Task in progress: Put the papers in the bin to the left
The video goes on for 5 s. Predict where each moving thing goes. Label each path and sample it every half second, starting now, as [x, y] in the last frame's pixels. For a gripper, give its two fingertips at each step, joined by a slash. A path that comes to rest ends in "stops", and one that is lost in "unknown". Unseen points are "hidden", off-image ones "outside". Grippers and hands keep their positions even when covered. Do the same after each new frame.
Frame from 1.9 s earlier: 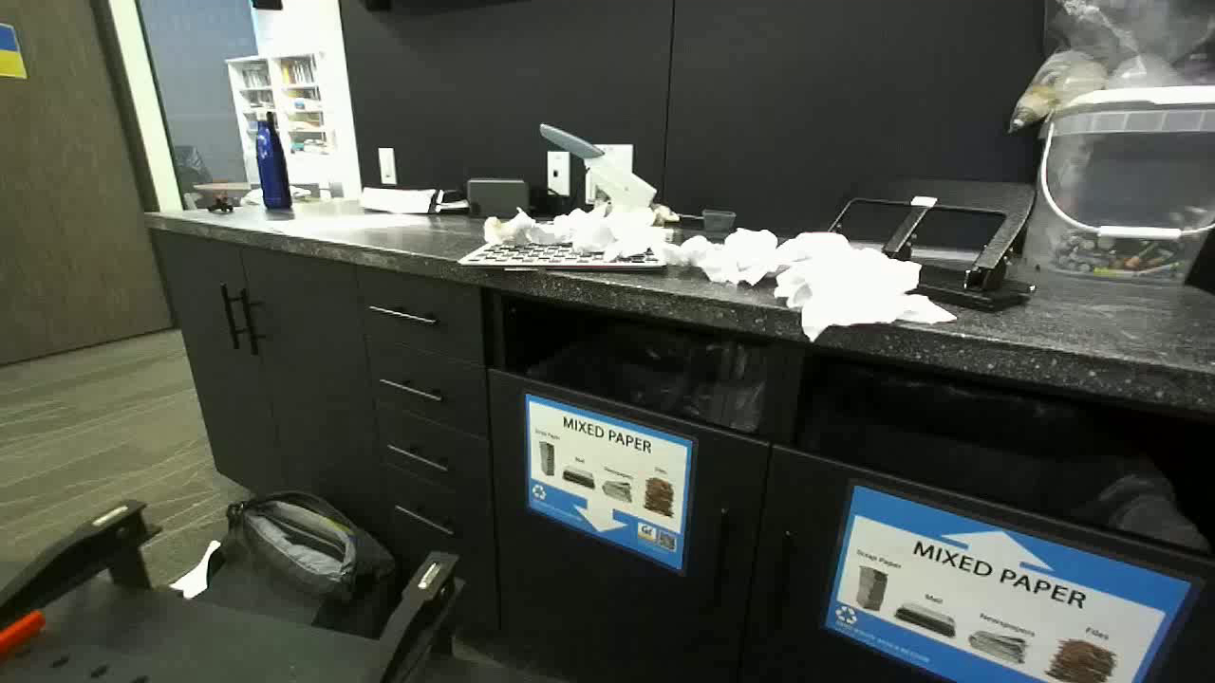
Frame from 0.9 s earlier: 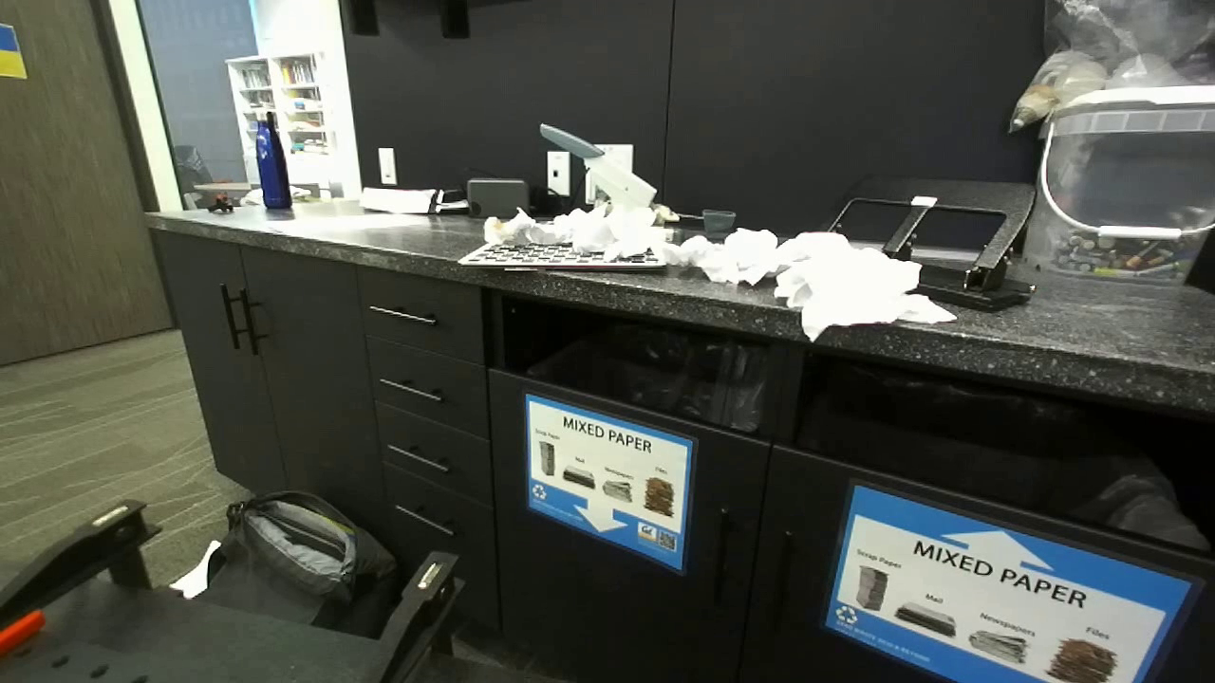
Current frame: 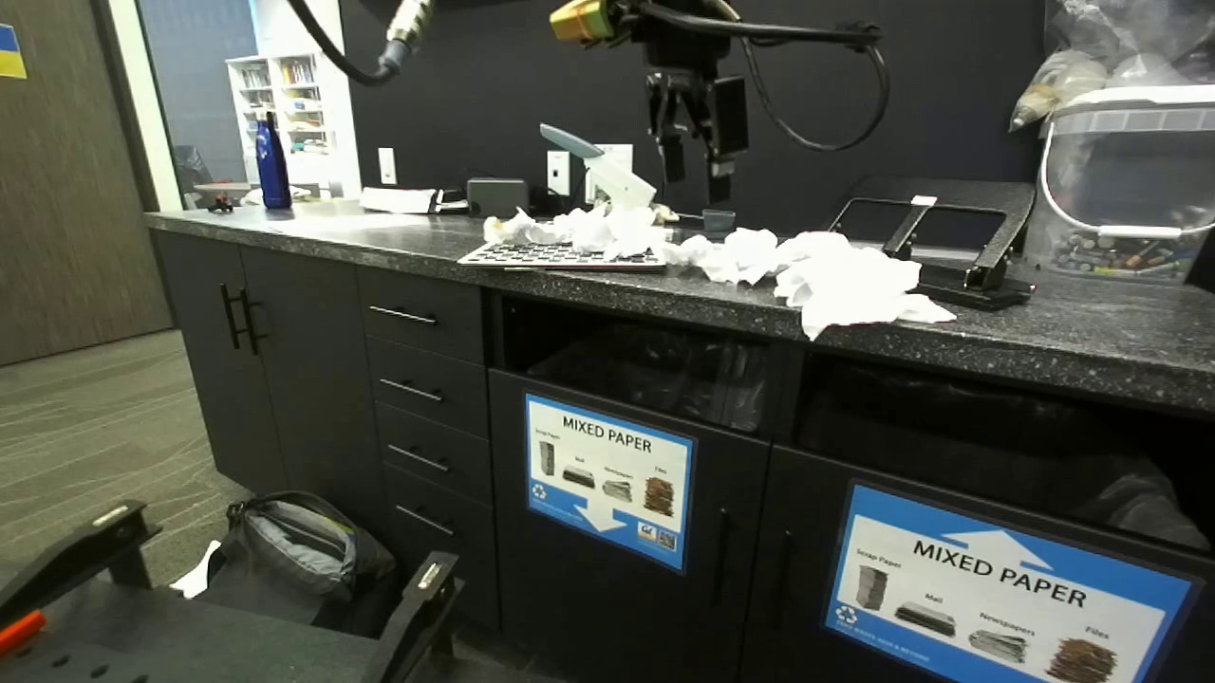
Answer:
large crumpled white paper: [858, 292] [858, 292] [858, 292] [858, 292] [865, 294] [838, 301] [702, 334] [528, 437] [566, 412] [603, 387] [628, 371]
gripper: [720, 200]/[677, 183] [817, 234]/[775, 219] [821, 270]/[784, 256] [847, 284]/[811, 274] [837, 304]/[824, 301] [810, 306]/[805, 305] [675, 328]/[669, 326] [499, 436]/[494, 433] [535, 421]/[532, 420] [583, 381]/[580, 379] [607, 384]/[605, 382]

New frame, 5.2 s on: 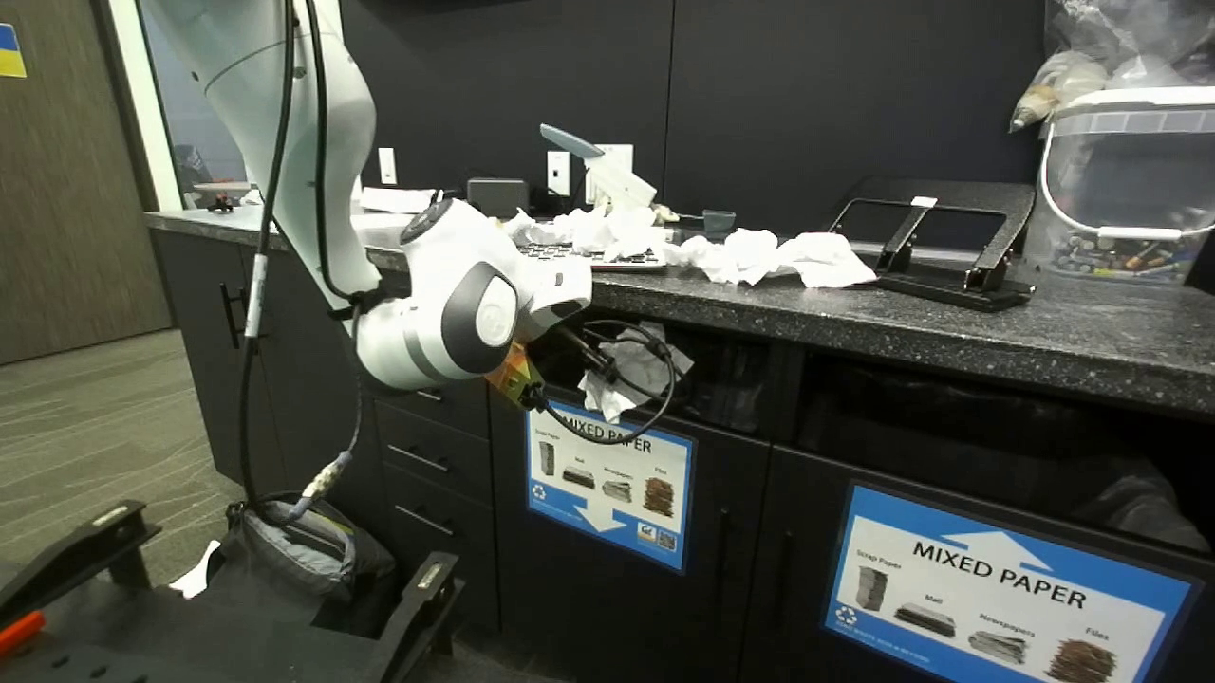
gripper: [610, 376]/[608, 374] [617, 364]/[613, 362] [637, 374]/[612, 362] [616, 367]/[576, 353] [554, 358]/[509, 347] [582, 266]/[536, 263] [663, 113]/[624, 114] [708, 159]/[682, 149] [727, 224]/[707, 206] [760, 249]/[739, 231] [771, 276]/[747, 262]

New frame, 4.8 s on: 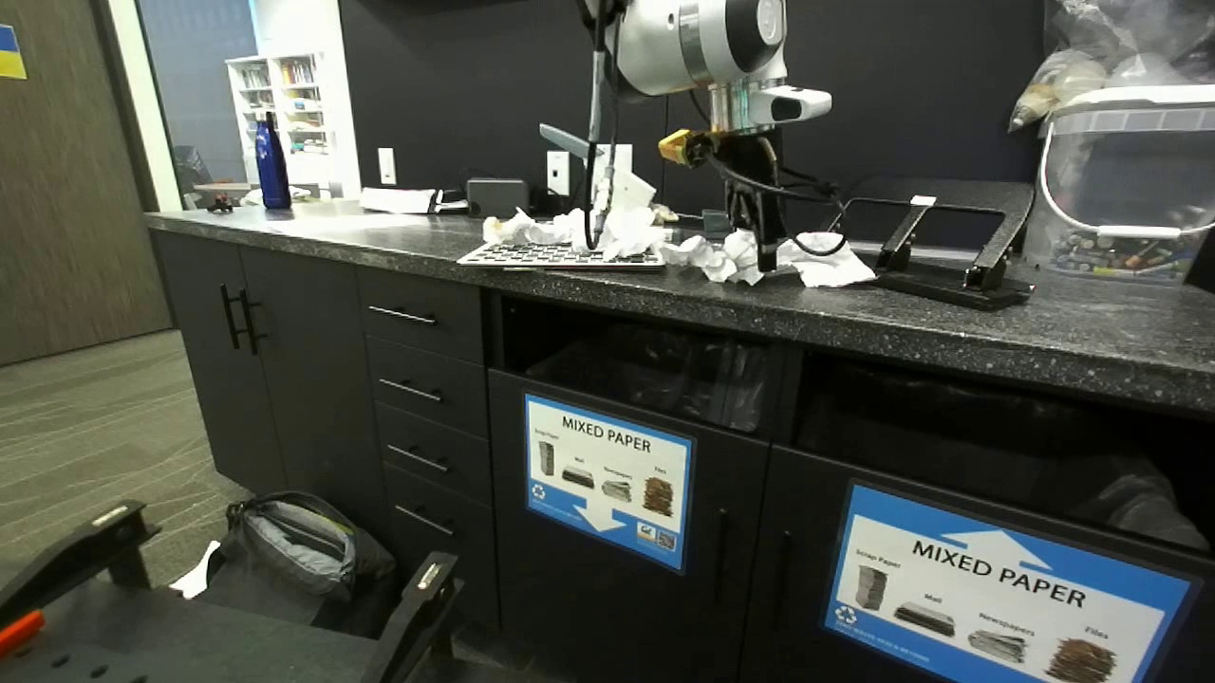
long crumpled white paper: [795, 258] [799, 262] [799, 239] [794, 214] [627, 275] [479, 380] [541, 367] [595, 357] [621, 357] [641, 358] hidden
gripper: [769, 270]/[745, 254] [768, 281]/[753, 273] [768, 274]/[765, 273] [761, 247]/[756, 248] [585, 298]/[581, 297] [441, 409]/[436, 407] [511, 428]/[506, 427] [576, 380]/[572, 379] [615, 364]/[612, 363] [630, 370]/[623, 368] [643, 370]/[611, 364]

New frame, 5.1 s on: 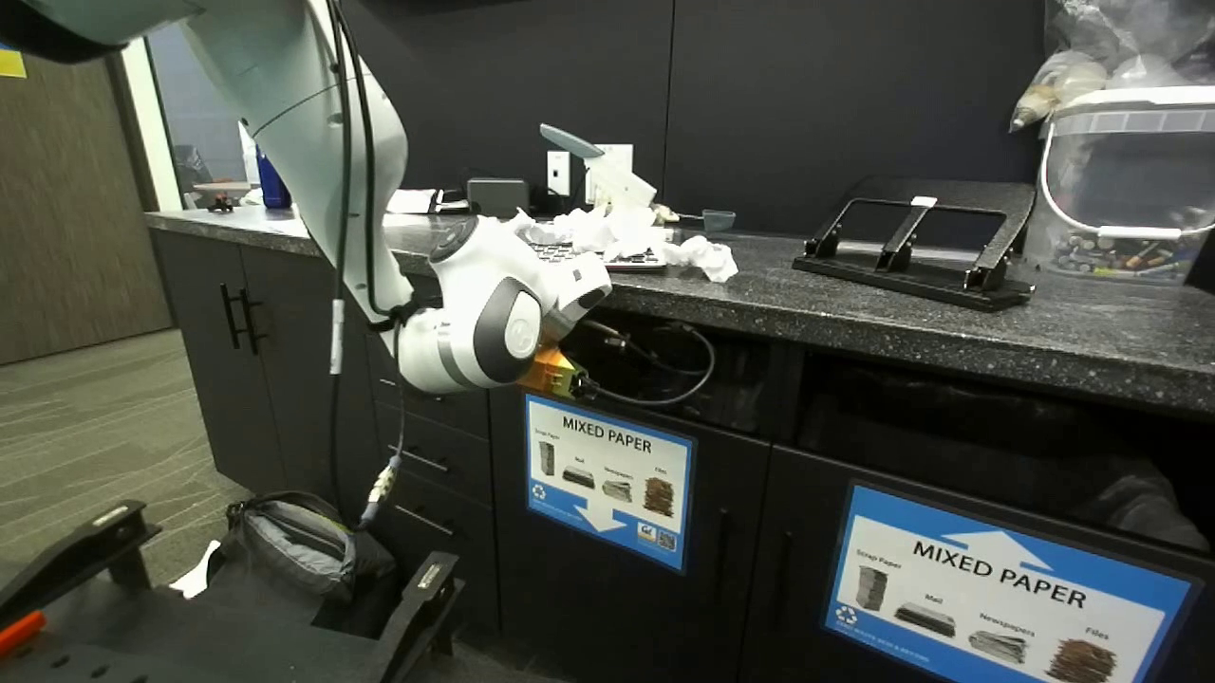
gripper: [642, 368]/[604, 361] [600, 352]/[556, 347] [562, 329]/[513, 328] [626, 219]/[564, 235] [671, 113]/[603, 121] [669, 197]/[608, 185] [710, 223]/[649, 219] [731, 247]/[671, 246] [740, 271]/[701, 269] [724, 277]/[719, 277] [707, 283]/[704, 283]

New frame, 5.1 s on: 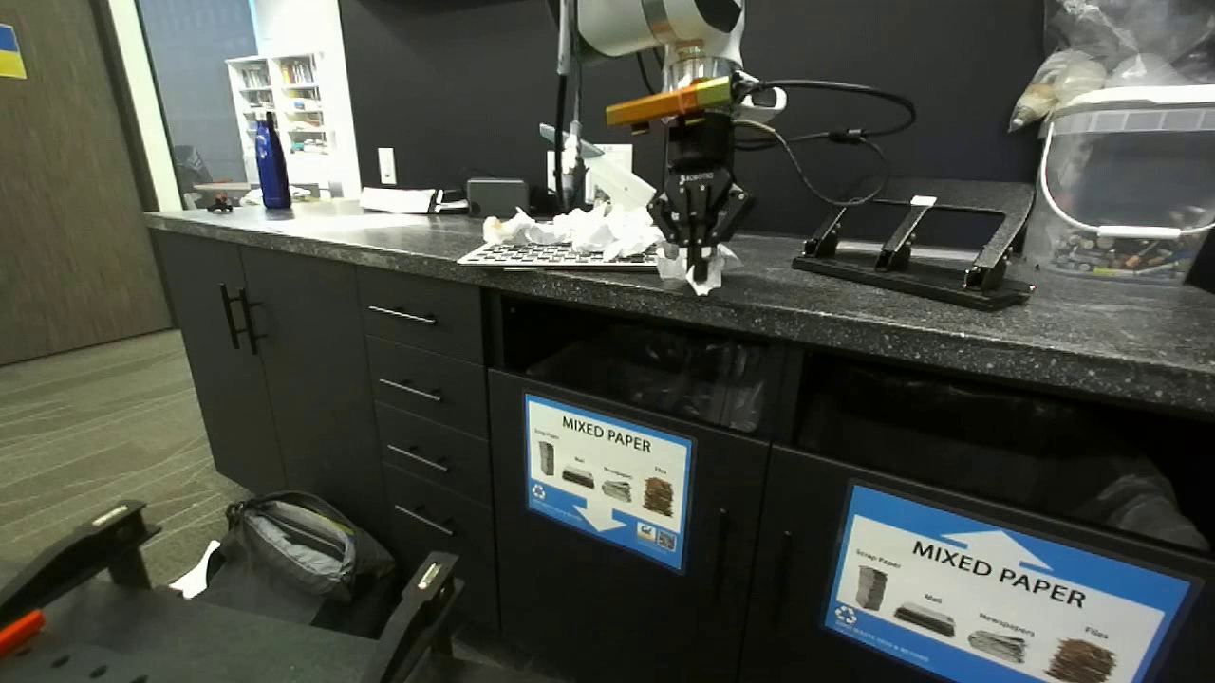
small crumpled white paper: [695, 266] [636, 257] [541, 360] [534, 425] [569, 413] [607, 395] [642, 388] hidden hidden hidden hidden
gripper: [703, 280]/[699, 280] [659, 268]/[655, 268] [550, 375]/[546, 374] [544, 435]/[542, 434] [584, 416]/[582, 415] [622, 390]/[620, 389] [632, 388]/[630, 387] [643, 389]/[617, 375] [616, 362]/[570, 345] [530, 348]/[472, 337] [558, 224]/[491, 227]

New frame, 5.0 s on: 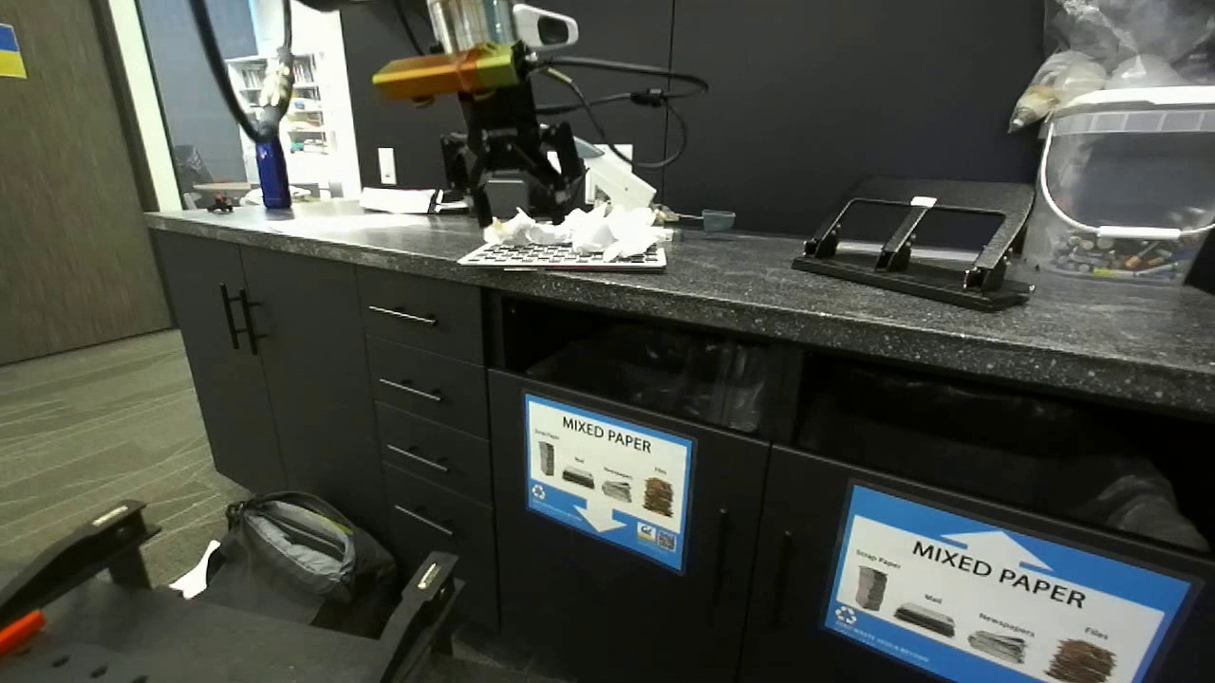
crumpled white paper: [619, 231] [619, 231] [619, 231] [622, 231] [636, 235] [650, 235] [620, 249] [587, 263] [602, 308] [621, 356] [634, 391]
gripper: [558, 224]/[491, 227] [576, 173]/[513, 171] [637, 225]/[578, 225] [661, 240]/[604, 241] [659, 254]/[619, 256] [642, 253]/[634, 254] [625, 254]/[622, 255] [561, 275]/[557, 276] [471, 390]/[466, 389] [549, 405]/[545, 404] [598, 419]/[595, 418]

